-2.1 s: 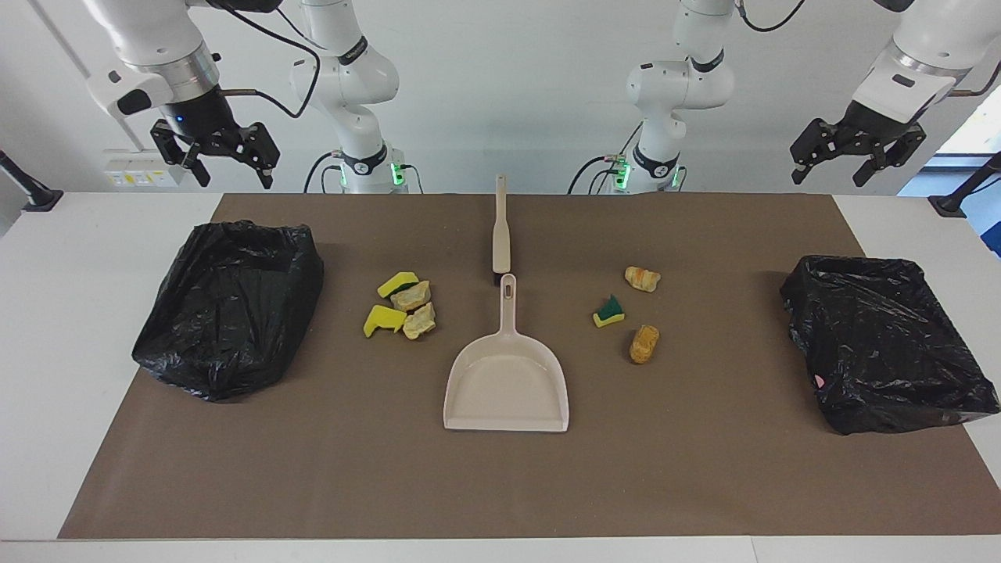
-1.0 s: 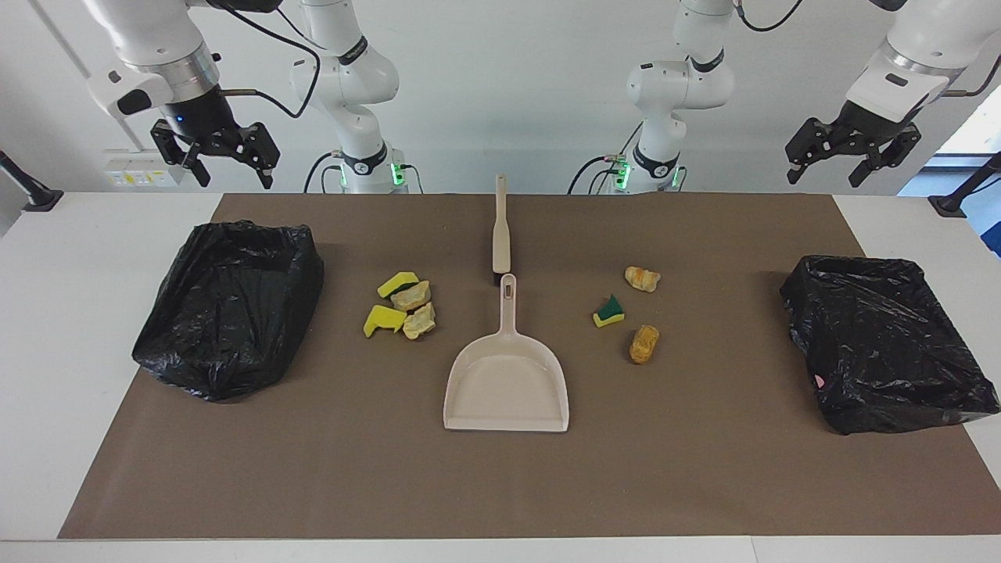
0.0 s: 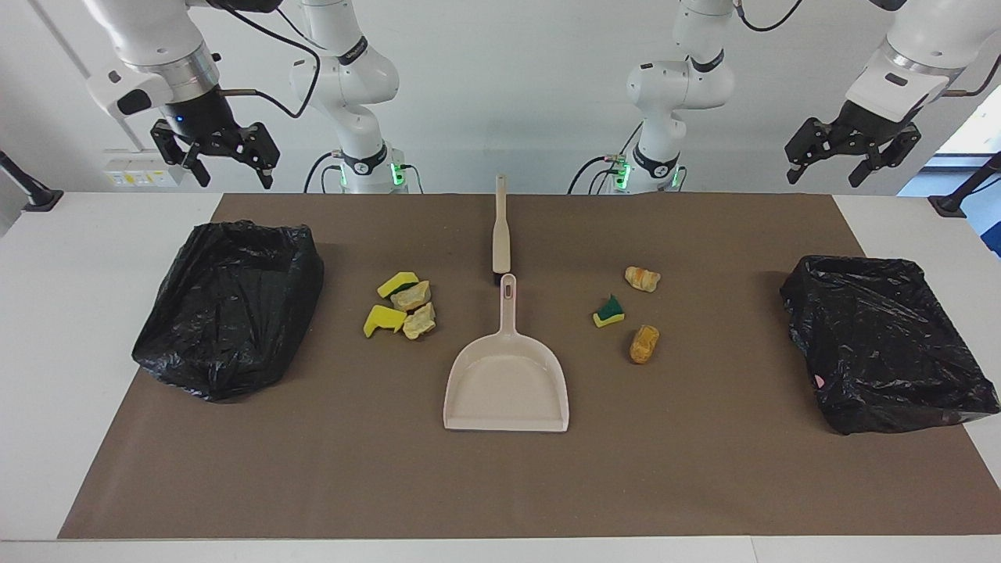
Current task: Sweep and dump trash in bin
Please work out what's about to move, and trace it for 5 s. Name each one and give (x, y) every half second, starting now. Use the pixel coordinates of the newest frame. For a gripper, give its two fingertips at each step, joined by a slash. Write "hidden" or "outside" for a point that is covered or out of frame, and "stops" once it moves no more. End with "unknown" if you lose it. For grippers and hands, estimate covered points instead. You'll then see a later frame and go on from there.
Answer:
robot's left gripper: (795, 179)/(853, 182) (795, 179)/(853, 182) (795, 179)/(852, 182) (789, 179)/(847, 182) (712, 173)/(769, 183) (604, 173)/(654, 182) (525, 191)/(569, 196) (493, 205)/(531, 207) (481, 198)/(518, 200) stops

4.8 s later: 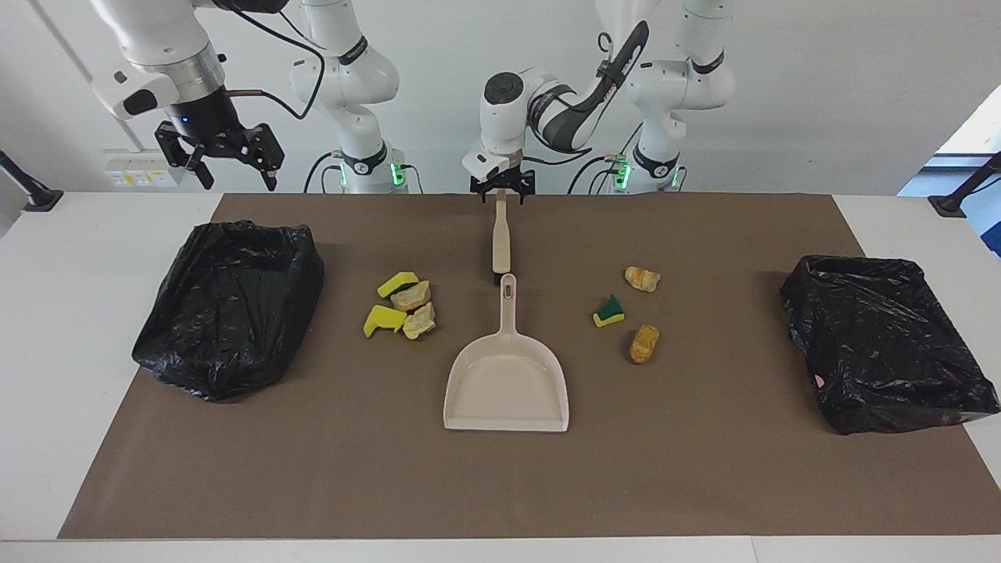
beige dustpan: (507, 375) (507, 375) (507, 375) (507, 375) (507, 375) (507, 375) (507, 375) (506, 375) (500, 375) (497, 366) (493, 339)
beige hand brush: (500, 233) (501, 233) (504, 235) (521, 235) (578, 244) (638, 255) (683, 260) (692, 252) (688, 244) (664, 248) (644, 262)
robot's left gripper: (483, 201)/(518, 202) (493, 204)/(510, 205) (499, 206)/(509, 206) (521, 202)/(531, 203) (562, 203)/(573, 202) (619, 216)/(630, 213) (655, 223)/(665, 219) (667, 212)/(676, 208) (650, 211)/(659, 205) (628, 214)/(637, 209) (615, 231)/(623, 227)
robot's right gripper: (212, 185)/(271, 187) (212, 185)/(271, 187) (215, 186)/(274, 187) (290, 227)/(348, 227) (385, 285)/(435, 287) (457, 297)/(502, 302) (486, 312)/(528, 317) (485, 307)/(525, 312) (497, 307)/(512, 309) (490, 303)/(505, 301) (434, 275)/(448, 267)

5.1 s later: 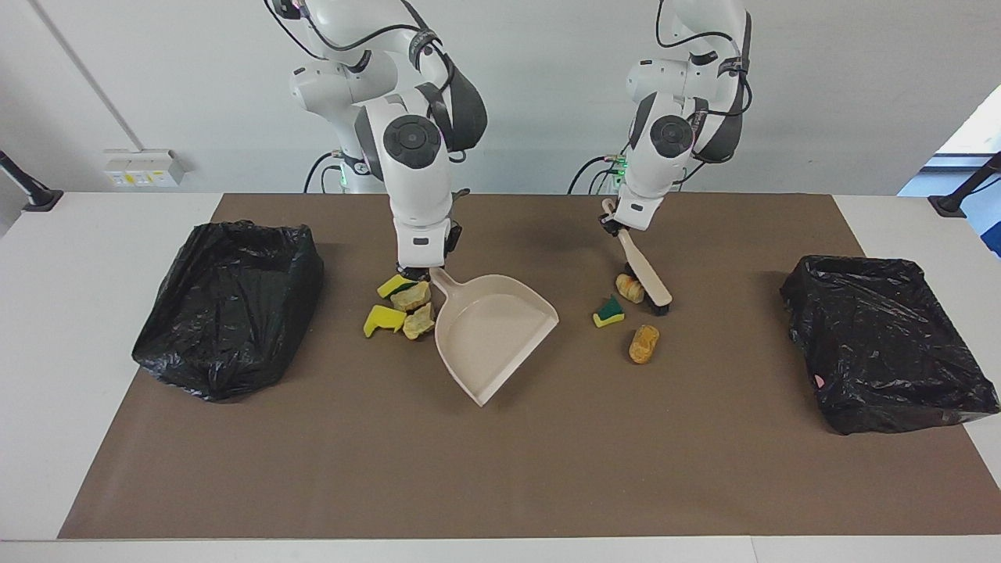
beige dustpan: (490, 328) (484, 321) (490, 315) (496, 314) (499, 314) (499, 314) stops
beige hand brush: (640, 267) (626, 277) (614, 284) (587, 284) (553, 280) (534, 283) (601, 304) (663, 319) (671, 322) (628, 313) (564, 291)
green and yellow sponge piece: (608, 313) (600, 319) (591, 324) (564, 326) (528, 327) (511, 327) (511, 327) (511, 327) (517, 326) (518, 325) (508, 324)
pale striped bread piece: (630, 288) (609, 296) (597, 299) (570, 298) (534, 296) (510, 294) stops
orange-brown bread roll: (643, 344) (643, 344) (643, 344) (643, 344) (643, 344) (643, 344) (643, 344) (643, 344) (643, 344) (604, 335) (540, 324)
robot's left gripper: (613, 234)/(622, 231) (609, 243)/(619, 242) (601, 243)/(612, 243) (582, 254)/(593, 254) (546, 243)/(556, 244) (524, 239)/(535, 241) (584, 256)/(595, 256) (650, 277)/(661, 275) (657, 279)/(668, 278) (617, 270)/(628, 270) (559, 249)/(570, 250)
robot's right gripper: (426, 278)/(438, 268) (410, 296)/(416, 284) (427, 298)/(431, 285) (431, 300)/(435, 288) (435, 301)/(438, 288) stops

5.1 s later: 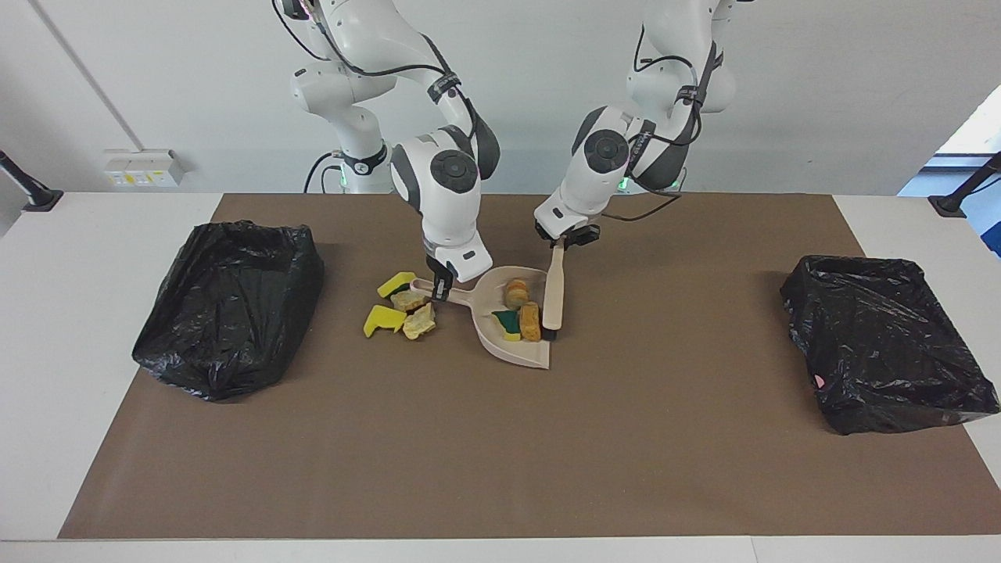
beige dustpan: (507, 313) (507, 313) (505, 313) (490, 325) (468, 331) (413, 321) (298, 295) (224, 281) (178, 280) (166, 277) (166, 277)
beige hand brush: (554, 288) (557, 284) (575, 272) (585, 247) (568, 222) (548, 211) stops
green and yellow sponge piece: (507, 324) (502, 322) (500, 322) (484, 333) (462, 339) (404, 329) (294, 303) (218, 287) (176, 287) (182, 286) (192, 288)
pale striped bread piece: (516, 294) (516, 294) (515, 294) (502, 305) (484, 311) (433, 299) (330, 274) (256, 260) (215, 265) (226, 267) (253, 266)
orange-brown bread roll: (530, 322) (533, 322) (532, 322) (515, 336) (494, 344) (438, 335) (323, 308) (251, 293) (207, 294) (222, 294) (233, 305)
robot's left gripper: (553, 247)/(563, 248) (544, 244)/(555, 244) (558, 229)/(569, 228) (571, 207)/(582, 206) (553, 185)/(563, 184) (536, 183)/(545, 182) (536, 183)/(545, 182) (536, 184)/(546, 183) (531, 186)/(556, 184) (538, 204)/(574, 204) (579, 242)/(621, 240)
robot's right gripper: (441, 302)/(444, 289) (441, 302)/(444, 289) (441, 302)/(444, 289) (424, 308)/(428, 296) (402, 307)/(408, 294) (339, 289)/(347, 275) (215, 264)/(227, 250) (134, 245)/(145, 232) (81, 242)/(91, 229) (78, 248)/(85, 233) (77, 248)/(83, 233)

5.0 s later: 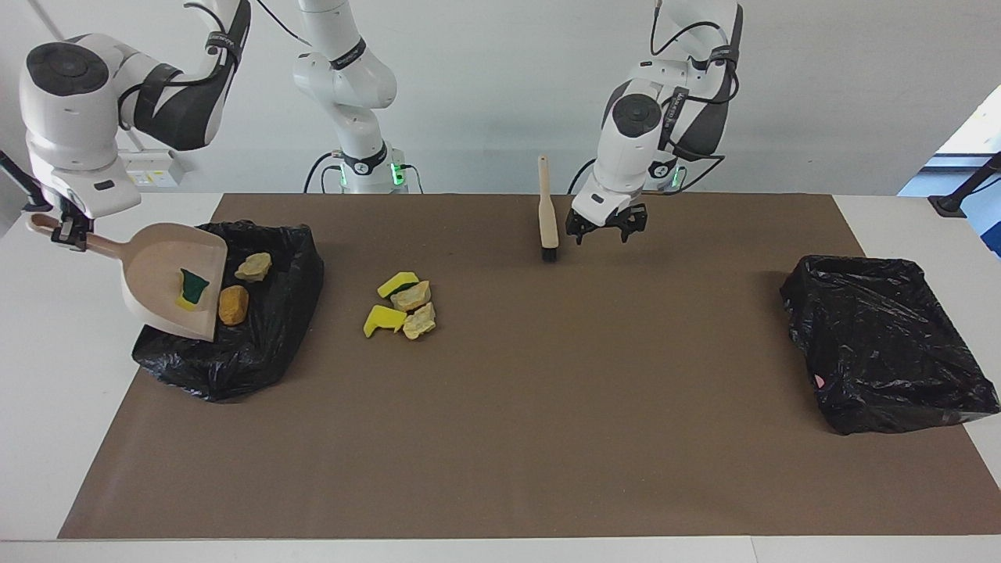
beige dustpan: (166, 277) (165, 277) (162, 275) (171, 269) (220, 278) (195, 275) (161, 273) (199, 276) (281, 285) (415, 319) (506, 354)
green and yellow sponge piece: (192, 288) (192, 288) (187, 287) (194, 282) (239, 292) (227, 297) (212, 306) stops
robot's left gripper: (579, 242)/(620, 240) (646, 243)/(694, 243) (737, 200)/(794, 202) (762, 184)/(820, 185) (760, 182)/(818, 184) (753, 179)/(810, 181) (758, 180)/(816, 182) (763, 181)/(820, 181) stops
robot's right gripper: (77, 248)/(83, 233) (76, 248)/(83, 233) (69, 244)/(76, 229) (73, 226)/(84, 212) (134, 229)/(147, 216) (80, 222)/(92, 208) (73, 231)/(81, 215) (64, 196)/(73, 180) (184, 219)/(195, 206) (351, 260)/(363, 250) (461, 283)/(476, 277)

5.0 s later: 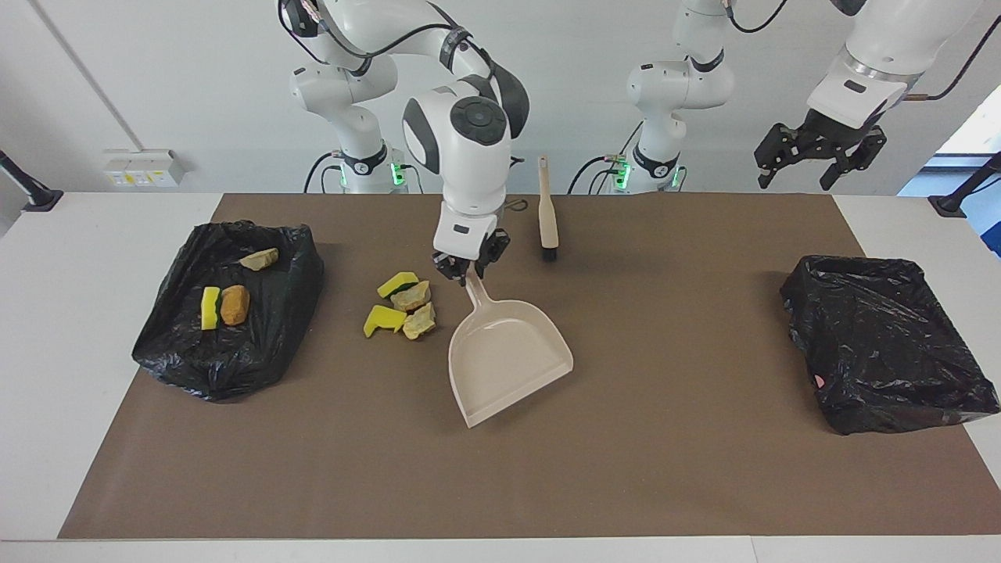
beige dustpan: (505, 353) (553, 362) (566, 371) (574, 382) stops
robot's left gripper: (766, 184)/(823, 185) (765, 183)/(822, 185) (764, 184)/(822, 185) (761, 187)/(820, 190) (747, 199)/(806, 203) (723, 222)/(781, 229) (681, 252)/(735, 260) (629, 279)/(679, 285) (579, 300)/(625, 303) (554, 309)/(595, 310) (547, 322)/(586, 321)
robot's right gripper: (460, 283)/(475, 276) (527, 291)/(543, 289) (553, 300)/(569, 300) (558, 312)/(574, 311) (548, 312)/(583, 310) (527, 296)/(574, 295) (507, 236)/(553, 236) (498, 194)/(538, 193) (513, 178)/(552, 178) (522, 189)/(558, 189) (524, 184)/(559, 185)

